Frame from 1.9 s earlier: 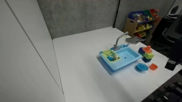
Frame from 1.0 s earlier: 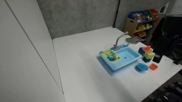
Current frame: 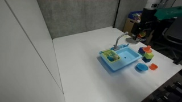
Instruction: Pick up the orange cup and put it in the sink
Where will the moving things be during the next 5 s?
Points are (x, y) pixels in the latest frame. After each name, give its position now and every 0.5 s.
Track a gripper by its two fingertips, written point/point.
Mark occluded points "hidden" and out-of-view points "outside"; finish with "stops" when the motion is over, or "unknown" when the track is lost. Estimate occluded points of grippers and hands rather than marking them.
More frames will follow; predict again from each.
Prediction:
gripper: (147, 37)/(135, 40) (154, 30)/(142, 32) (164, 31)/(151, 33) (168, 35)/(155, 36) (167, 35)/(154, 36) (162, 38)/(150, 38) (157, 40)/(146, 39) (159, 41)/(148, 40) (159, 45)/(149, 43) (156, 48)/(147, 46) (154, 49)/(145, 47)

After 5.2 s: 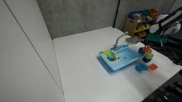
small orange cup: (148, 48) (147, 47) (144, 44) (141, 46) (136, 51) (133, 52) (130, 52) (127, 54) (127, 55) stops
gripper: (153, 49)/(145, 47) (149, 47)/(145, 47) (147, 43)/(143, 43) (143, 47)/(139, 47) (139, 51)/(135, 51) (135, 51)/(131, 51) (132, 52)/(128, 52) (130, 54)/(126, 54) (130, 54)/(125, 54) (134, 50)/(125, 49) (142, 47)/(132, 47)

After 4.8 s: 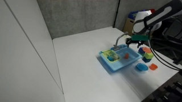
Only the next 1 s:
gripper: (137, 48)/(128, 47) (149, 45)/(138, 45) (157, 40)/(146, 41)

